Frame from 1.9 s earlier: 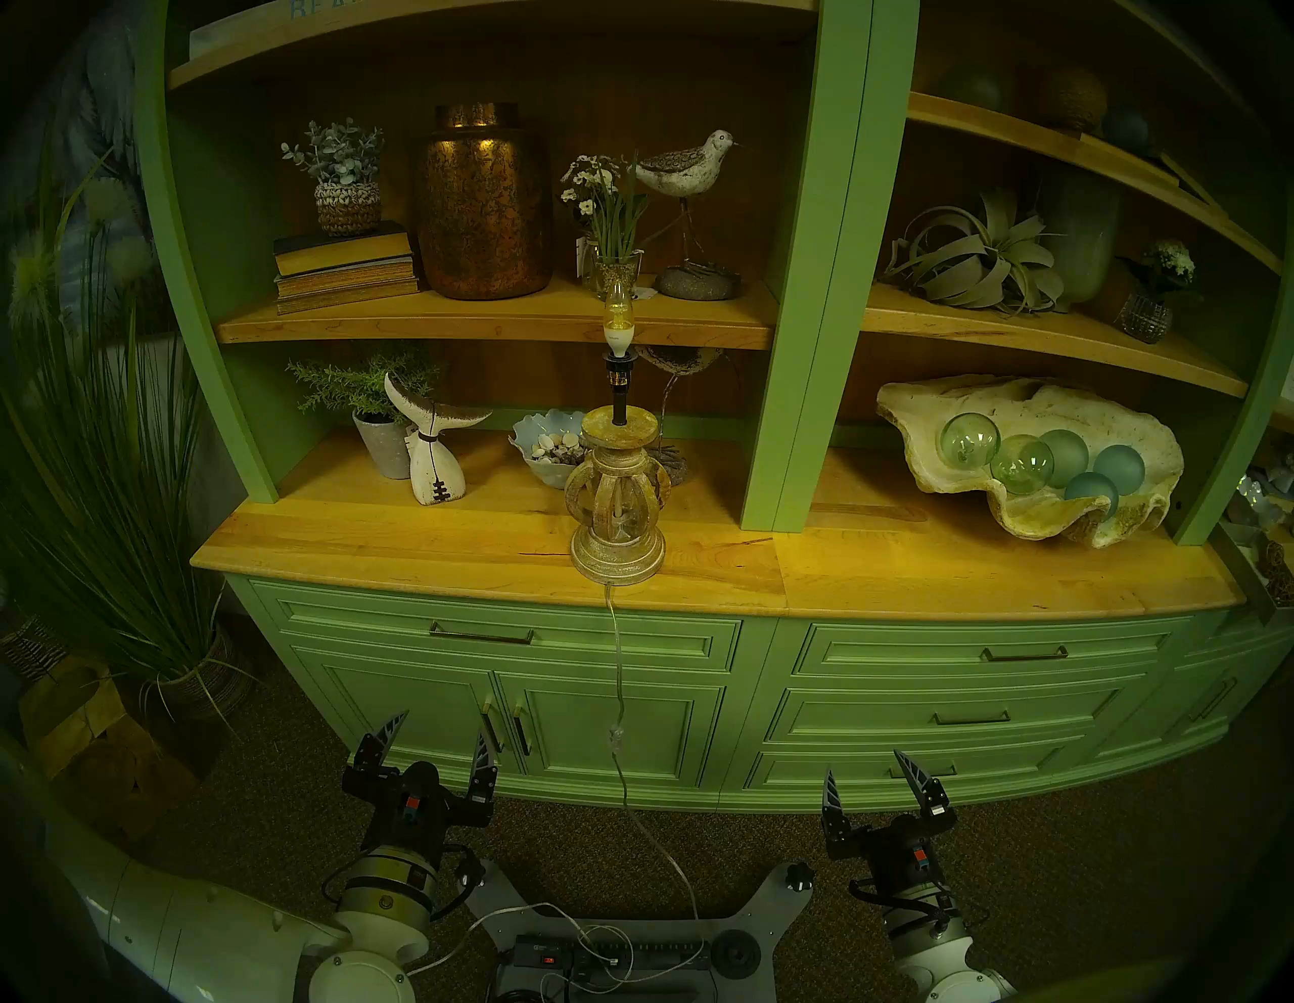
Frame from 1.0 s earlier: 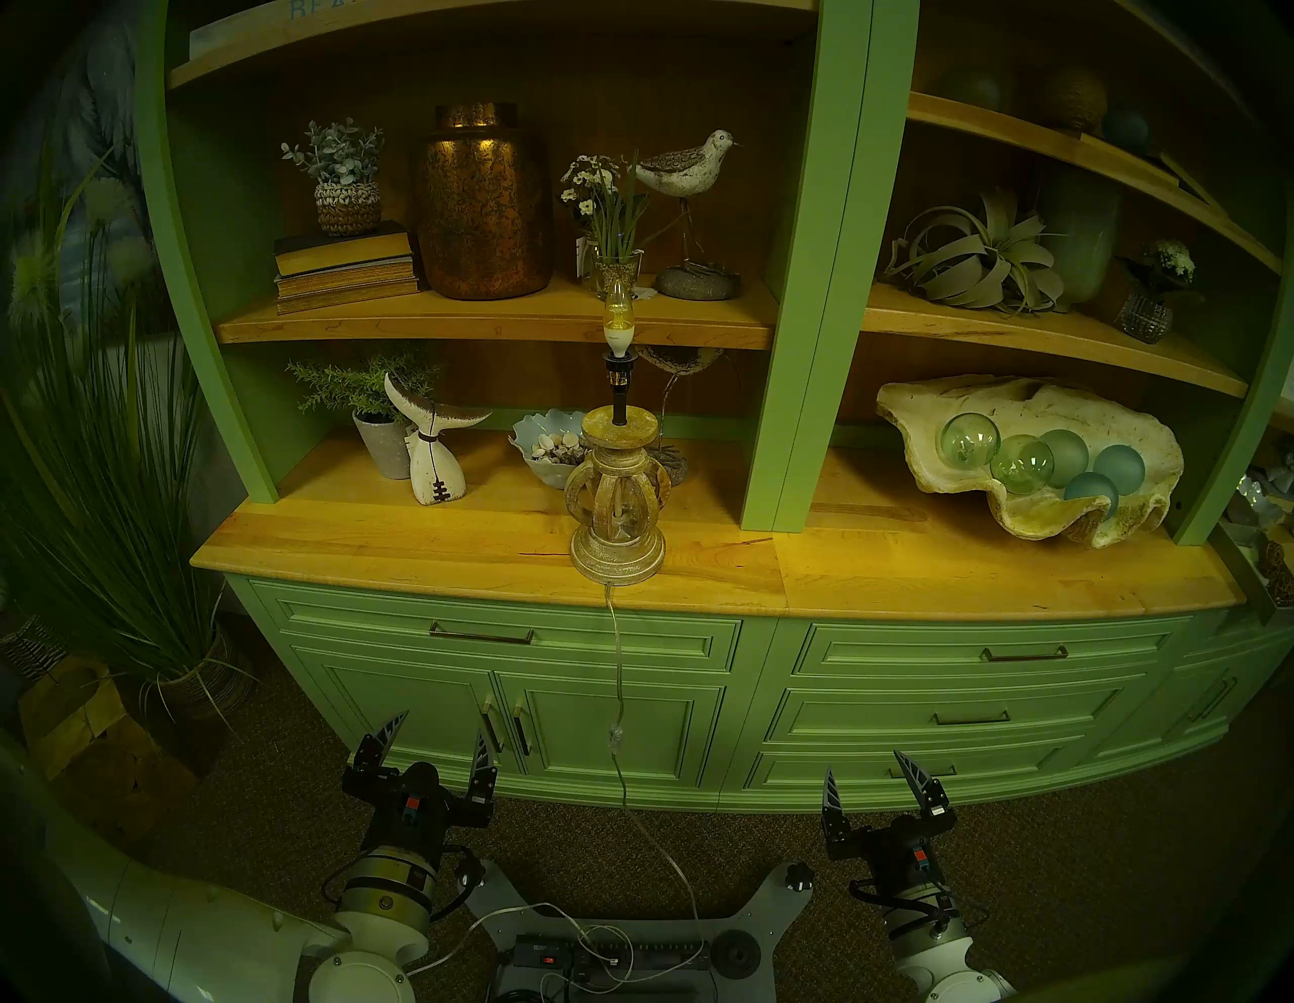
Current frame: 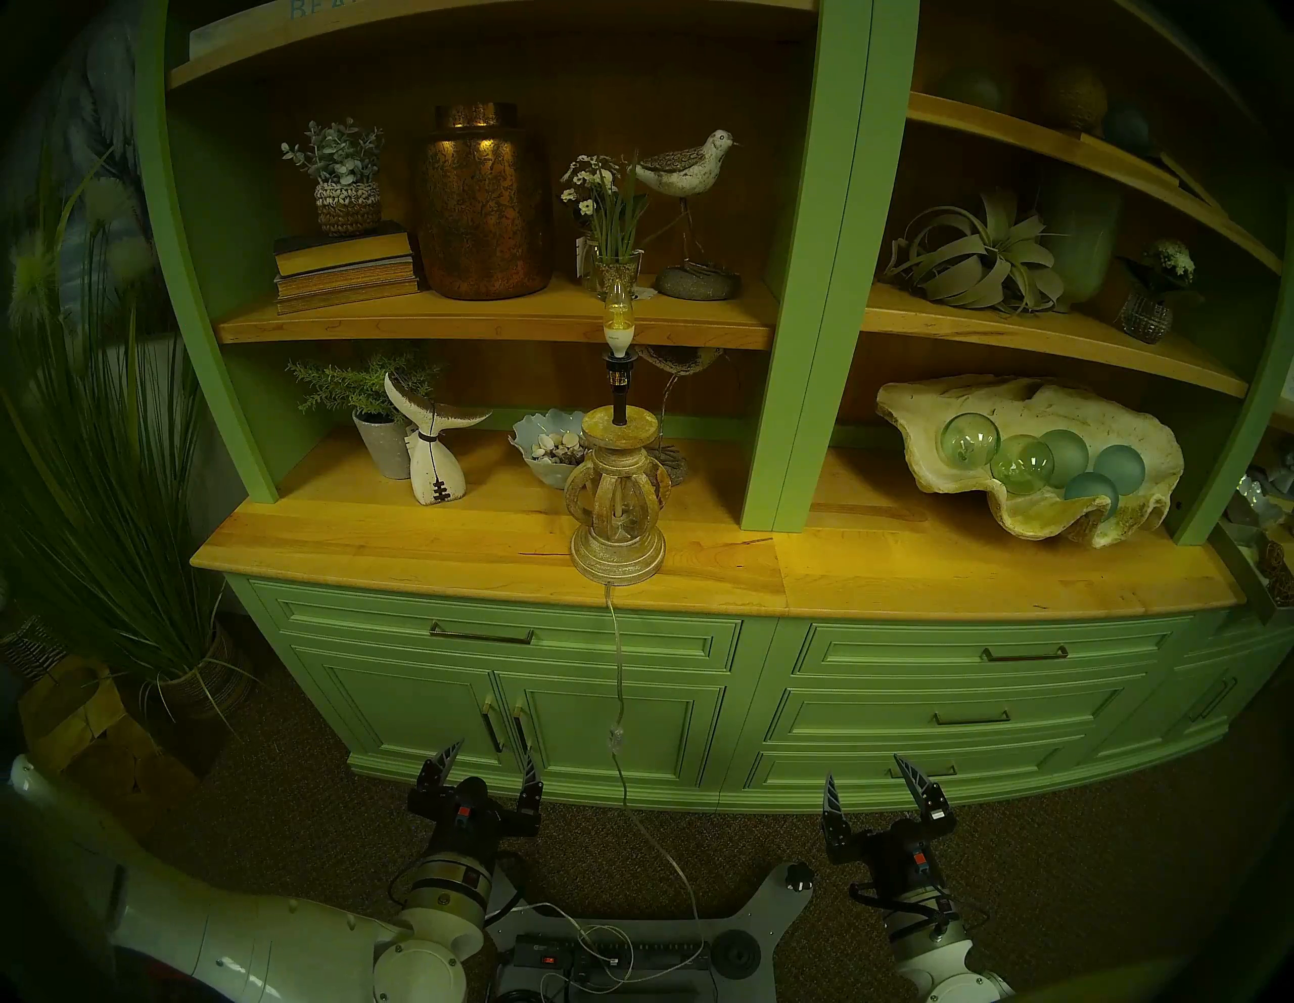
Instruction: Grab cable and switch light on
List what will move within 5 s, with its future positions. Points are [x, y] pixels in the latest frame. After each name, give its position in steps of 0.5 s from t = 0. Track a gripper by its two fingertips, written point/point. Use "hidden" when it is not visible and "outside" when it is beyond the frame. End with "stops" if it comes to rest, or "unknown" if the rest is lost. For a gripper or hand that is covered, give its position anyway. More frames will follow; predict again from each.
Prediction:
robot's left gripper: [456, 767]/[520, 779] [479, 761]/[539, 768] [503, 744]/[561, 746] [529, 742]/[586, 742] [549, 753]/[603, 754] [583, 757]/[636, 759] [594, 751]/[646, 752] [584, 747]/[637, 751] [584, 737]/[637, 742] [579, 731]/[632, 735] [571, 731]/[623, 735]

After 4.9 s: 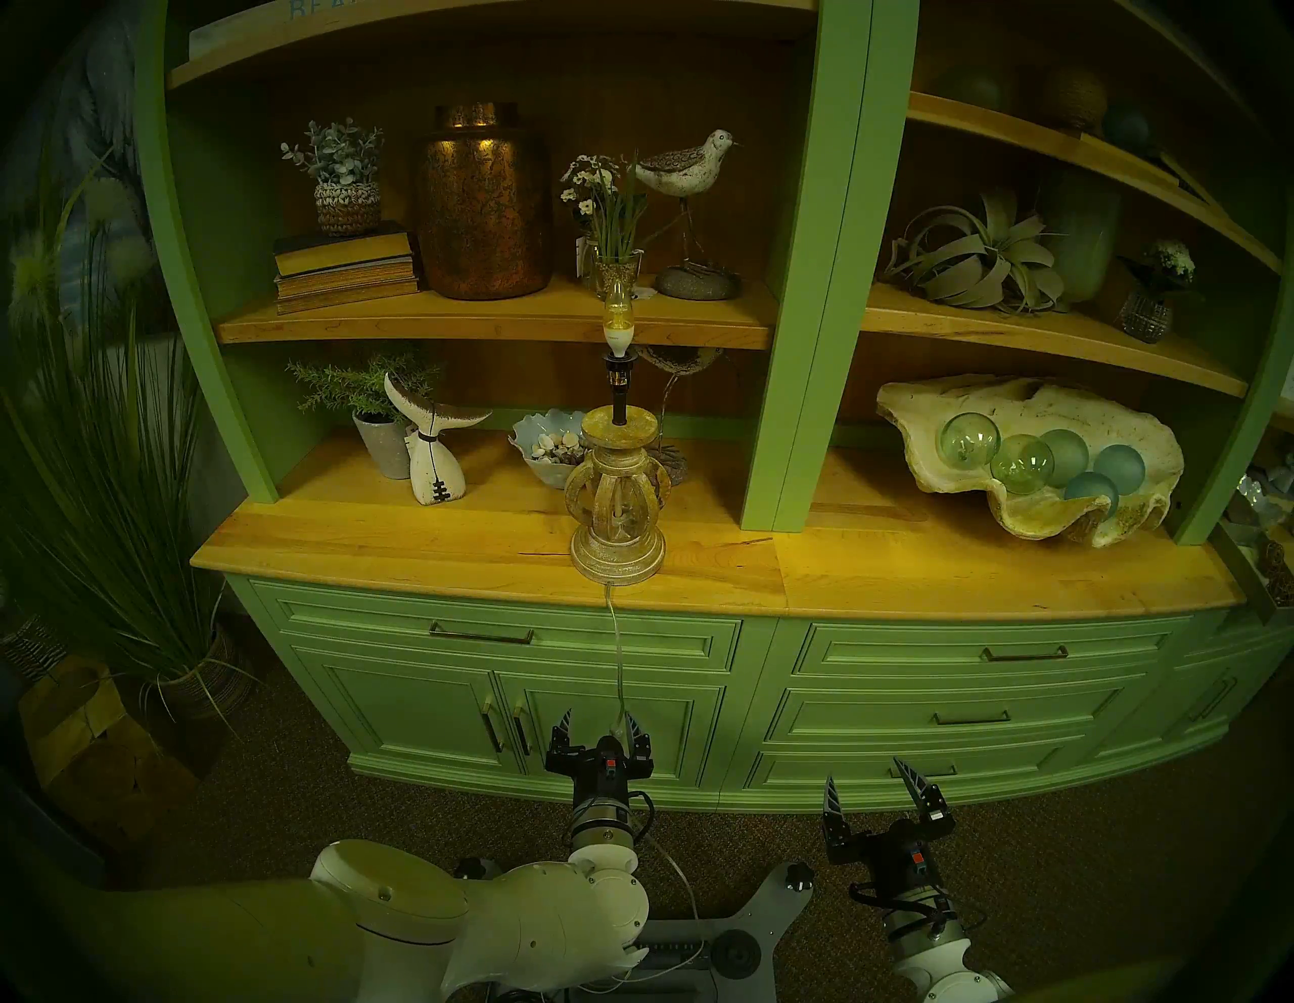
lamp cable with inline switch: [617, 744] [611, 744] [602, 742] [592, 740] [574, 740] [577, 740] [586, 738] [586, 735] [591, 735] [614, 747] [637, 760]
robot's left gripper: [574, 730]/[626, 735] [558, 737]/[611, 739] [566, 734]/[618, 736] [588, 736]/[590, 736] [567, 748]/[569, 748] [559, 737]/[561, 737] [594, 735]/[596, 735] [582, 730]/[584, 730] [580, 735]/[582, 735] [602, 742]/[604, 742] [627, 761]/[629, 762]

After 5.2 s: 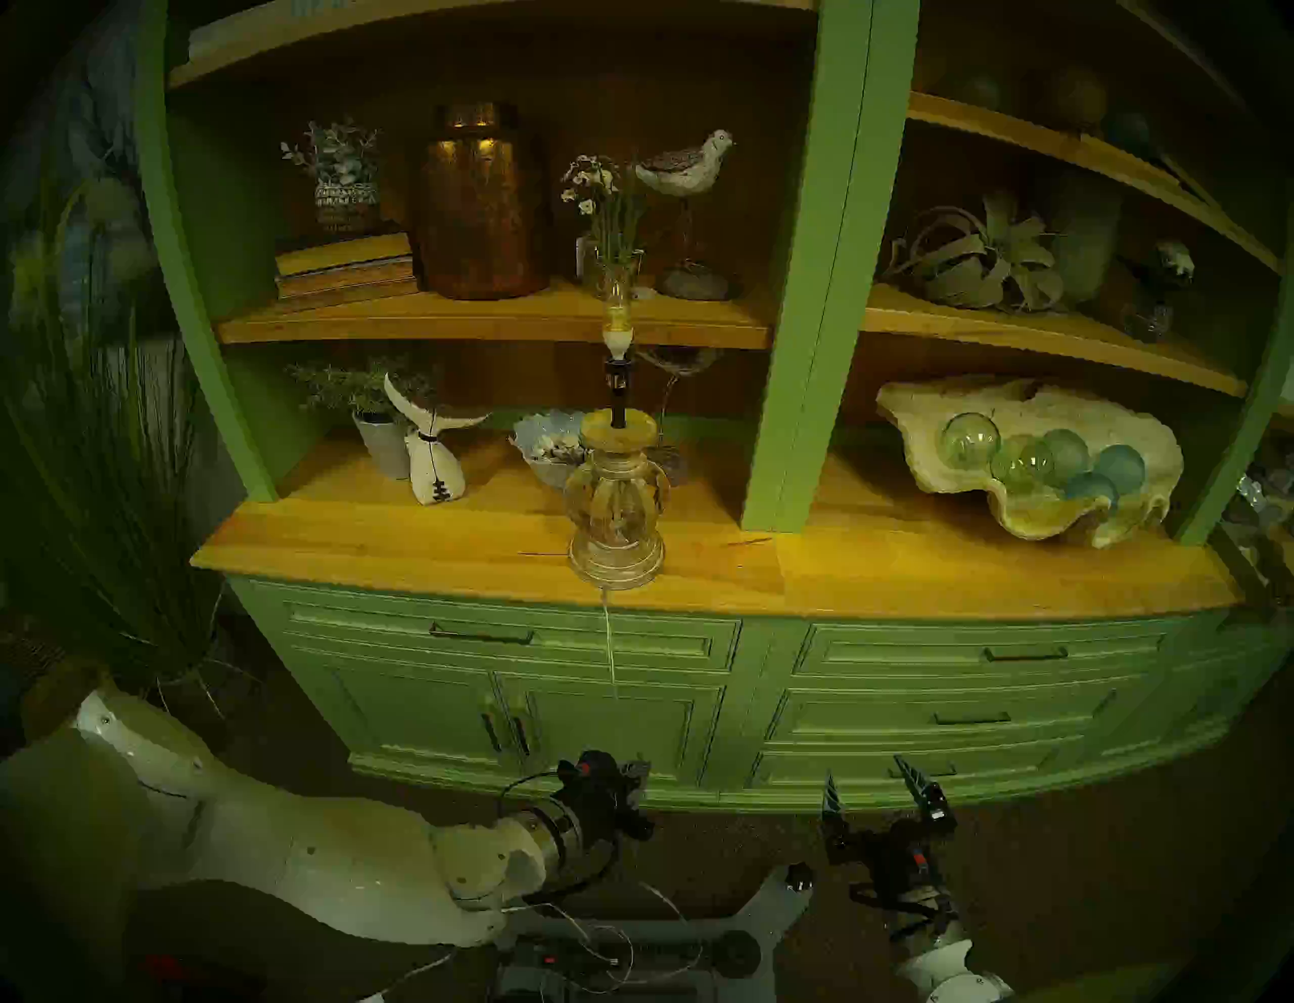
lamp cable with inline switch: [639, 775] [643, 748] [666, 746] [645, 728] [654, 730] [657, 732] [668, 745] [712, 785] [733, 766] [678, 787] [661, 781]
robot's left gripper: [631, 777]/[633, 778] [621, 732]/[623, 733] [649, 742]/[651, 744] [618, 713]/[619, 714] [630, 717]/[632, 718] [633, 718]/[634, 719] [633, 719]/[634, 720] [717, 786]/[719, 788] [706, 740]/[707, 742] [657, 777]/[657, 779] [643, 759]/[644, 761]

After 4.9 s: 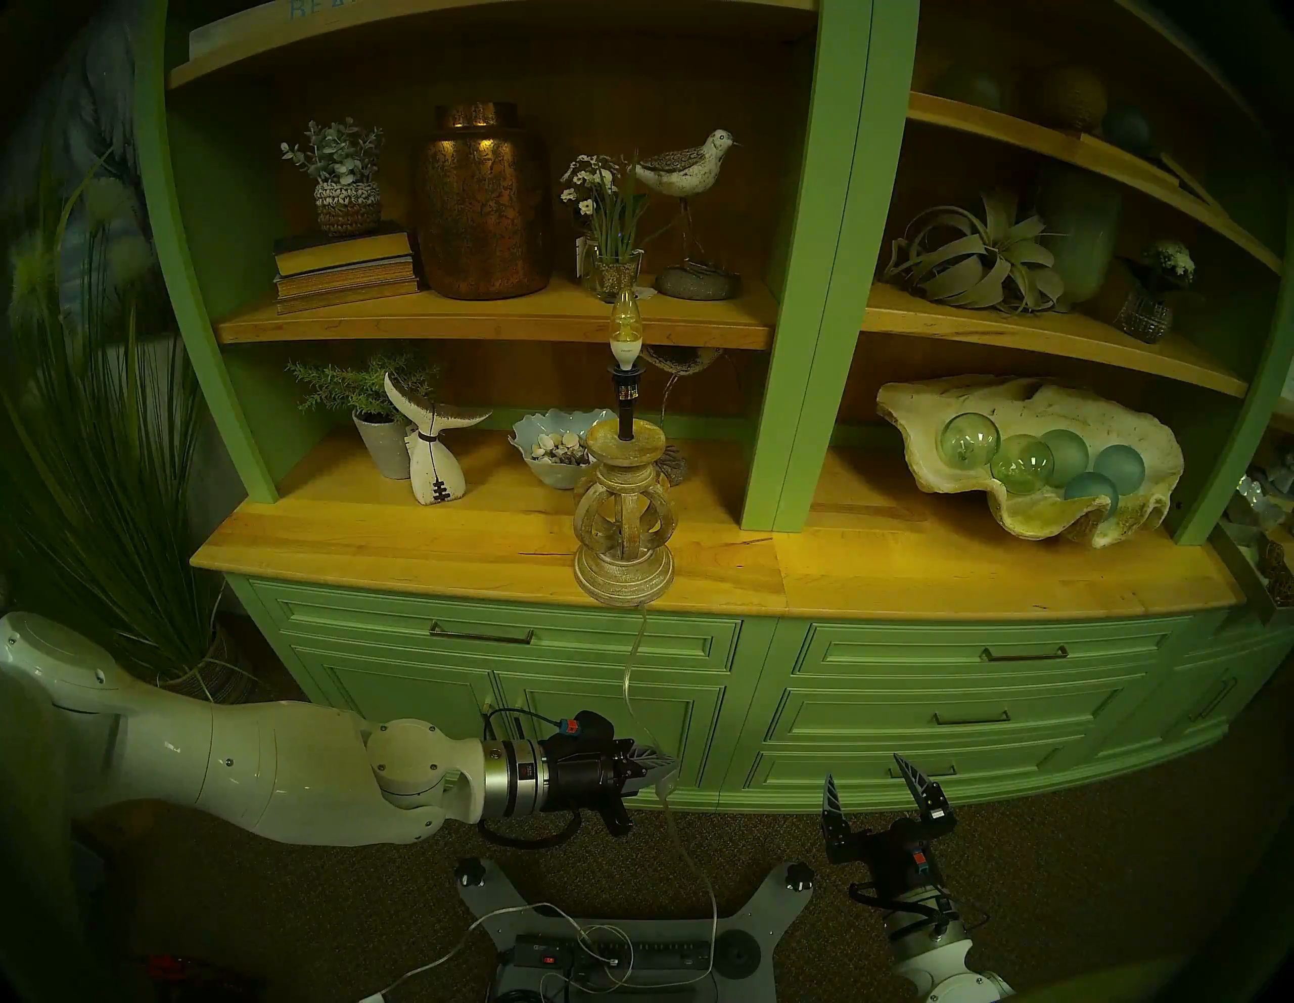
lamp cable with inline switch: [665, 785] [643, 764] [657, 761] [647, 743] [636, 731] [649, 722] [642, 712] [629, 713] [637, 719] [634, 717] [628, 710]
robot's left gripper: [647, 762]/[648, 764] [625, 746]/[626, 748] [636, 746]/[637, 748] [625, 712]/[626, 714] [613, 710]/[614, 712] [625, 701]/[626, 703] [622, 690]/[624, 693] [595, 687]/[597, 689] [612, 695]/[613, 698] [606, 683]/[607, 685] [596, 670]/[596, 672]

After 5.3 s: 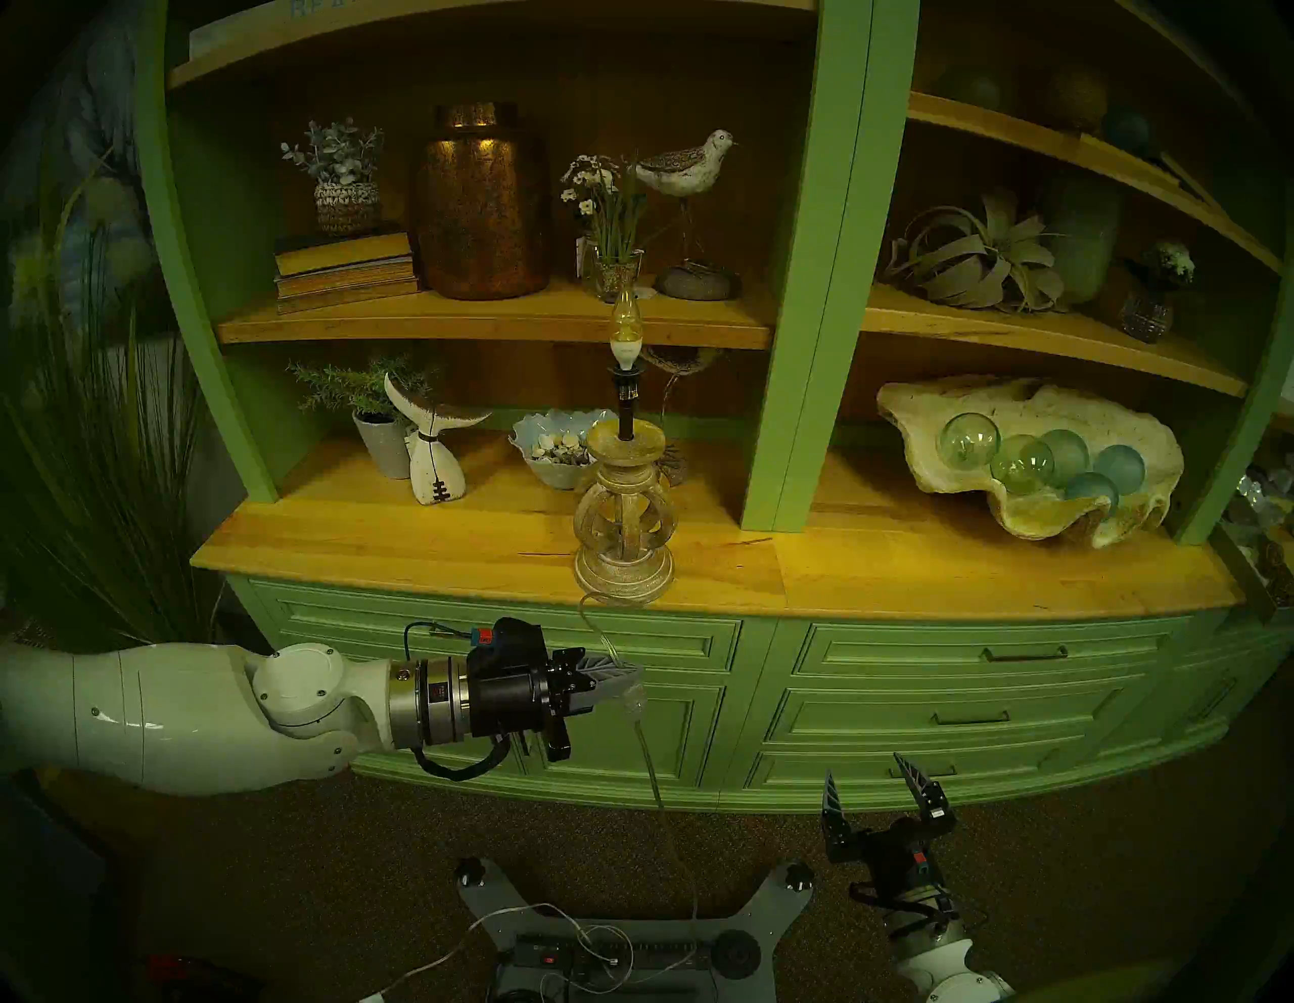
lamp cable with inline switch: [635, 708] [621, 708] [619, 684] [641, 694] stops
robot's left gripper: [602, 672]/[603, 674] [591, 673]/[592, 676] [587, 638]/[588, 640] [610, 650]/[610, 652] stops
robot's right gripper: [906, 786]/[843, 802] [906, 786]/[843, 802] [906, 787]/[843, 802] [906, 787]/[843, 802] [906, 787]/[843, 802] [906, 786]/[843, 802] [889, 763]/[827, 784] [846, 755]/[794, 802] [828, 730]/[787, 793] [843, 731]/[815, 800] [857, 741]/[834, 810]

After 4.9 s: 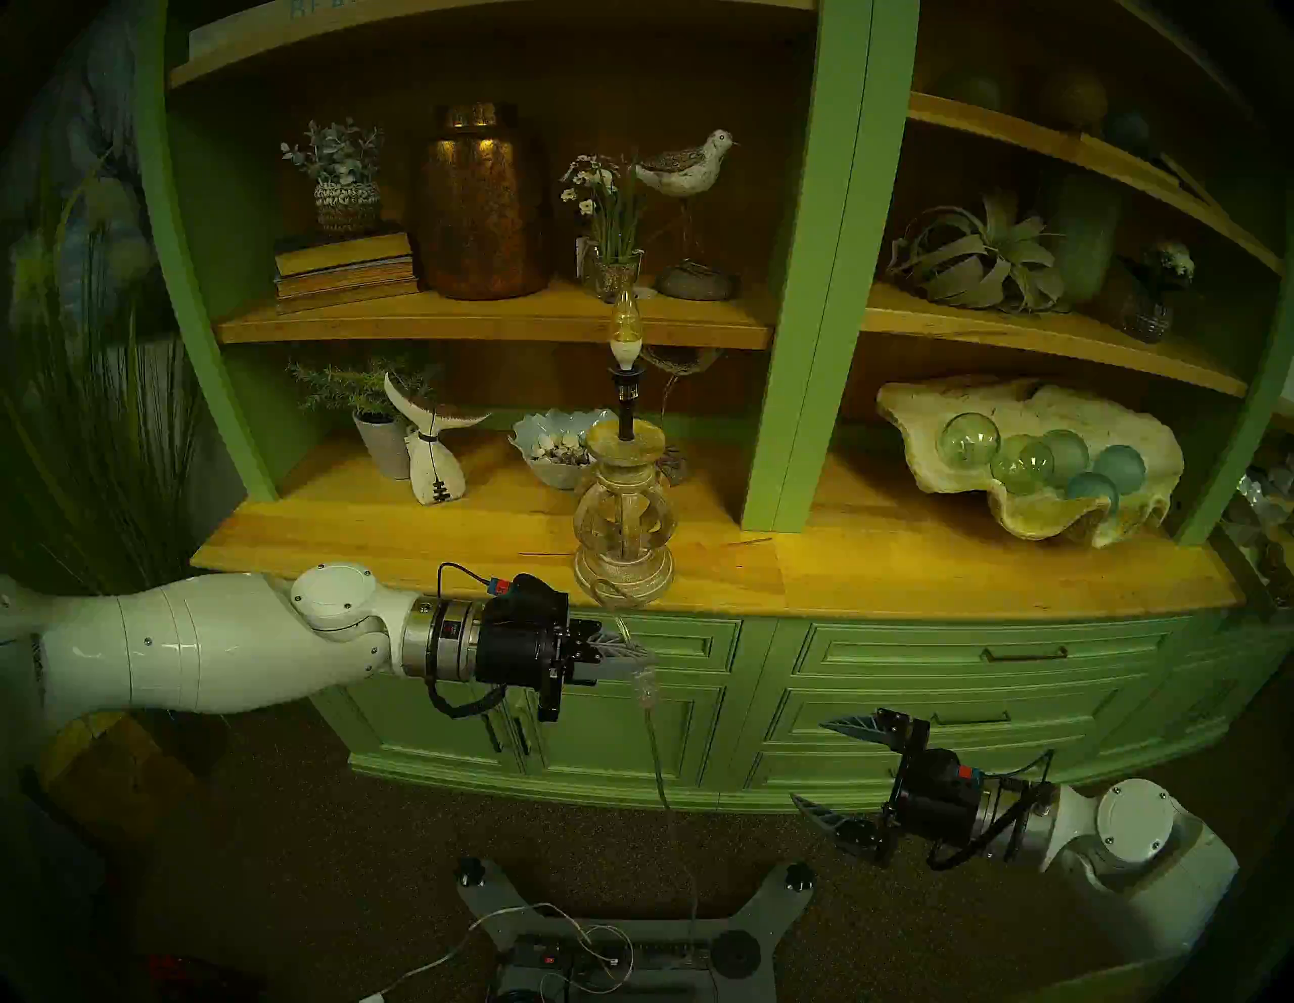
robot's right gripper: [857, 741]/[833, 810] [826, 736]/[813, 816] [750, 747]/[748, 839] [734, 719]/[716, 793] [735, 691]/[718, 759] [719, 699]/[712, 768] [722, 708]/[727, 776] [693, 715]/[707, 783] [681, 704]/[694, 765] [668, 666]/[680, 731] [665, 694]/[670, 715]

